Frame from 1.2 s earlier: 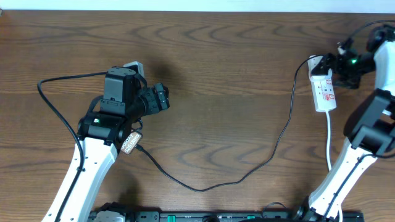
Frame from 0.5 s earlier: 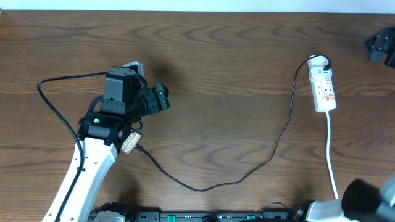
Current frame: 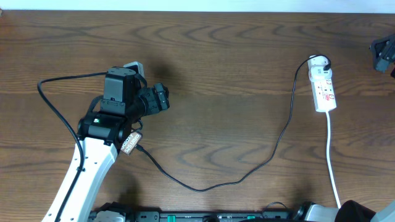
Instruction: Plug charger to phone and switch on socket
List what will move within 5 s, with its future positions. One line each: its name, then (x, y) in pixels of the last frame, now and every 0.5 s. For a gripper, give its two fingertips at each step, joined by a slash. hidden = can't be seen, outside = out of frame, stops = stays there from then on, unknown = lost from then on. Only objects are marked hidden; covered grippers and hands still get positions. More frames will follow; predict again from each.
robot's left gripper: (141, 96)/(167, 90) (141, 99)/(167, 93) (132, 99)/(159, 94) (108, 108)/(140, 110) (101, 126)/(131, 124) stops
robot's right gripper: (376, 43)/outside (375, 45)/outside (375, 45)/outside (375, 45)/outside (375, 45)/outside (375, 45)/outside (375, 45)/outside (375, 45)/outside (375, 45)/outside (376, 46)/outside (325, 30)/(373, 17)

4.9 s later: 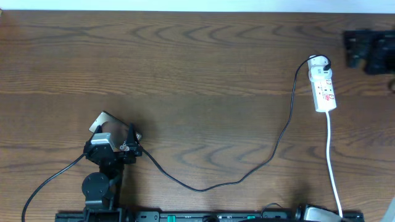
robot's right gripper: (341, 32)/(388, 27) (275, 69)/(313, 49) (264, 121)/(298, 105) (270, 133)/(304, 121) (283, 127)/(319, 124) (287, 126)/(323, 125) stops

